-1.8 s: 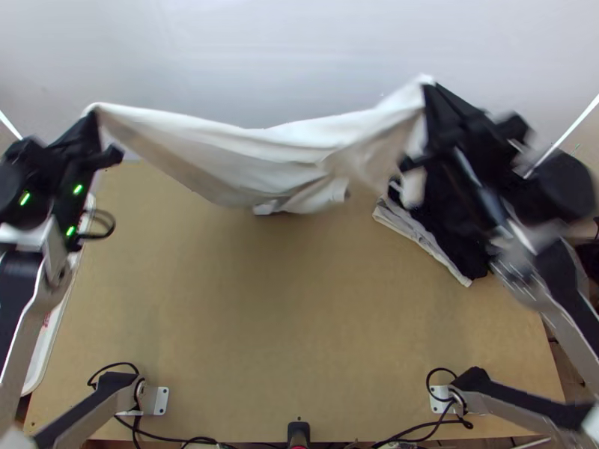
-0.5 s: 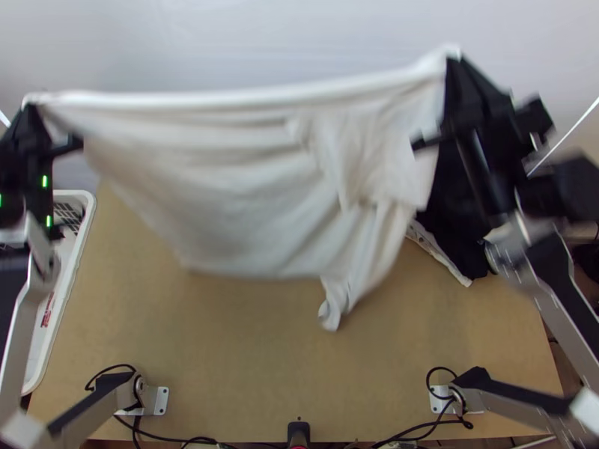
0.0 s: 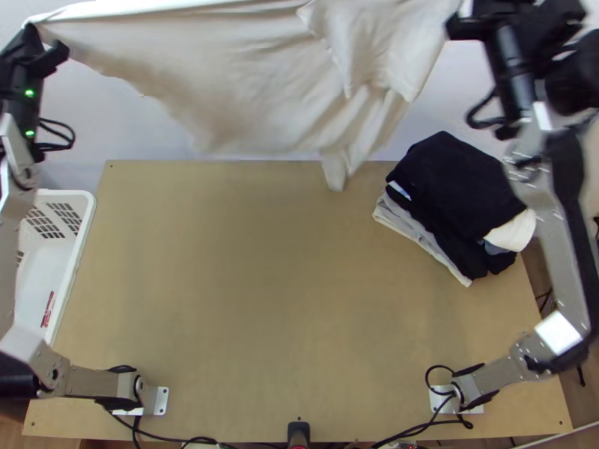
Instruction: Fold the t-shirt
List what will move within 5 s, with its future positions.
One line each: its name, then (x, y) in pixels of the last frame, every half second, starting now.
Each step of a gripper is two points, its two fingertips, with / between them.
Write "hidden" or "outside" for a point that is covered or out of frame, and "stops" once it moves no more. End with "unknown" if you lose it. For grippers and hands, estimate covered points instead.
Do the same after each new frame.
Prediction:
white t-shirt: (267, 70) (328, 145) (293, 233) (286, 274) (291, 278) (291, 277) (292, 276) (292, 274) (292, 271) (294, 272) (296, 276)
robot's left gripper: (28, 24)/(28, 24) outside outside (94, 196)/(94, 196) (142, 202)/(142, 202) (164, 195)/(164, 195) (161, 189)/(161, 189) (159, 190)/(159, 190) (163, 190)/(163, 190) (169, 193)/(169, 193) (171, 203)/(171, 203)
robot's right gripper: outside outside outside (430, 174)/(430, 175) (409, 194)/(409, 194) (386, 178)/(387, 178) (366, 171)/(367, 171) (366, 167)/(367, 167) (371, 162)/(371, 162) (376, 159)/(376, 159) (376, 168)/(376, 168)

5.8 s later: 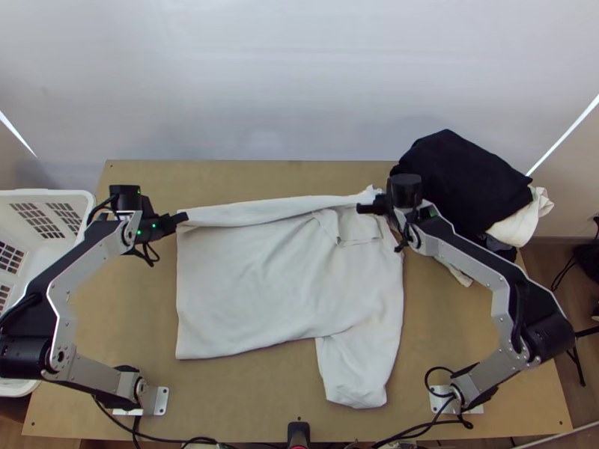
robot's left gripper: (175, 226)/(175, 226) (173, 237)/(173, 237) (154, 244)/(179, 237) (142, 247)/(169, 237) (145, 251)/(172, 240) (146, 252)/(173, 240) (151, 249)/(178, 237) (160, 283)/(190, 289) (162, 333)/(176, 360) (176, 338)/(186, 364) (176, 349)/(176, 349)
robot's right gripper: (380, 194)/(380, 194) (383, 211)/(383, 211) (380, 223)/(401, 224) (414, 280)/(435, 289) (415, 320)/(436, 330) (398, 333)/(411, 337) (389, 338)/(403, 342) (391, 339)/(392, 339) (391, 339)/(391, 339) stops

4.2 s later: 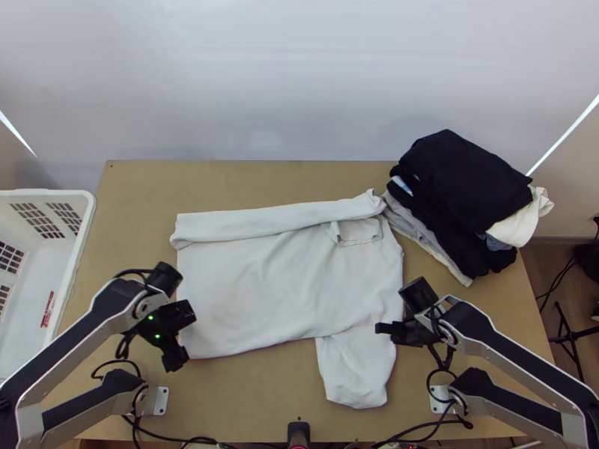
white t-shirt: (298, 284) (298, 284) (296, 286) (294, 288) (296, 286) (299, 281) (300, 271) (300, 262) (296, 255) (295, 247) (293, 243)
robot's left gripper: (172, 337)/(184, 364) (178, 345)/(182, 354) (172, 350)/(173, 350) (170, 349)/(170, 349) (181, 322)/(181, 322) (180, 303)/(180, 303) (179, 280)/(179, 281) (179, 267)/(179, 267) (180, 260)/(180, 260) (182, 235)/(182, 235) (177, 231)/(177, 231)
robot's right gripper: (391, 339)/(391, 339) (391, 338)/(391, 338) (383, 350)/(383, 350) (379, 362)/(379, 362) (378, 338)/(378, 338) (384, 311)/(384, 311) (380, 285)/(380, 285) (376, 253)/(376, 253) (377, 230)/(377, 230) (366, 211)/(366, 211) (363, 201)/(363, 201)

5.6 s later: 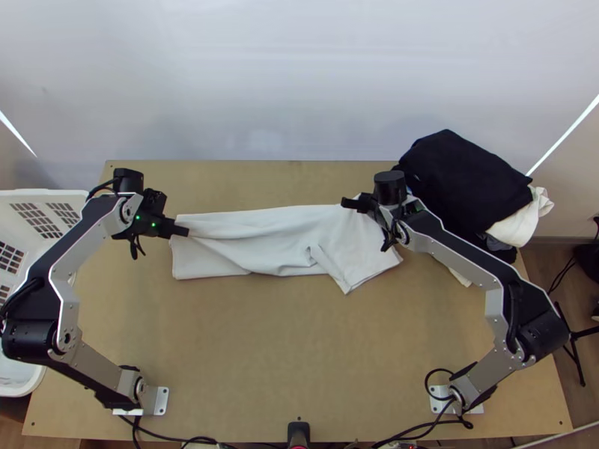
white t-shirt: (292, 241) (291, 239) (290, 239) (290, 239) (290, 239) (290, 239) (287, 238) (279, 235) (226, 238) (230, 238) (249, 238)
robot's left gripper: (173, 232)/(173, 232) (172, 230)/(172, 230) (167, 228)/(174, 229) (145, 215)/(172, 215) (159, 236)/(178, 231) (166, 244)/(183, 239) (189, 245)/(205, 242) (181, 230)/(182, 229) (110, 240)/(111, 239) (166, 225)/(167, 225) (241, 225)/(243, 225)
robot's right gripper: (361, 195)/(361, 195) (358, 190)/(358, 190) (351, 187)/(364, 188) (350, 165)/(386, 168) (347, 191)/(370, 210) (350, 185)/(370, 208) (349, 183)/(369, 208) (367, 181)/(385, 206) (387, 187)/(408, 209) (397, 193)/(421, 212) (406, 202)/(431, 221)

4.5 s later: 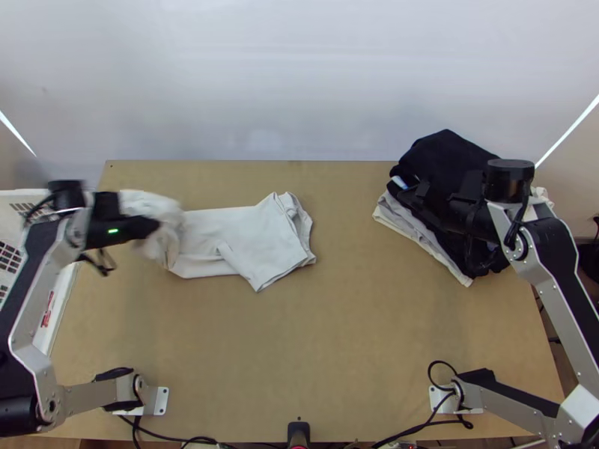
white t-shirt: (228, 239) (248, 238) (260, 236) (264, 238) (264, 239) (264, 239) (264, 239) (269, 232) (313, 186) (358, 140) (405, 110)
robot's left gripper: (159, 226)/(160, 226) (238, 226)/(239, 226) (281, 218)/(290, 220) (291, 182)/(320, 189) (232, 172)/(262, 179) (202, 171)/(234, 176) (190, 167)/(222, 171) (168, 163)/(202, 166) (147, 164)/(181, 165) (138, 162)/(172, 162) (135, 163)/(170, 164)
robot's right gripper: (396, 193)/(420, 212) (406, 201)/(431, 220) (405, 217)/(430, 236) (382, 232)/(407, 248) (323, 234)/(344, 251) (297, 224)/(320, 231) (292, 231)/(316, 235) (272, 232)/(296, 235) (272, 210)/(274, 211) (314, 139)/(317, 141) (413, 73)/(415, 76)

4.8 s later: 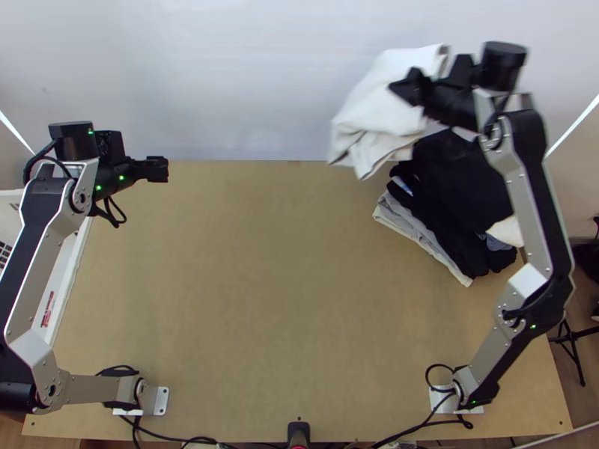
white t-shirt: (387, 109) (439, 111) (472, 127) (475, 160) (491, 171) (490, 172) (488, 173) (484, 174) (477, 182) (480, 176) (480, 178)
robot's left gripper: (135, 162)/(169, 163) (135, 162)/(170, 163) (137, 161)/(172, 162) (135, 159)/(171, 161) (134, 155)/(170, 157) (134, 158)/(169, 160) (130, 161)/(166, 163) (126, 159)/(163, 162) (128, 160)/(165, 164) (119, 161)/(157, 164) (117, 163)/(156, 167)
robot's right gripper: (382, 86)/(385, 89) (455, 69)/(456, 72) (481, 100)/(483, 103) (500, 141)/(502, 143) (517, 175)/(523, 179) (549, 161)/(588, 179) (522, 107)/(568, 114) (454, 159)/(492, 162) (441, 187)/(480, 189) (477, 137)/(523, 141) (509, 134)/(548, 144)

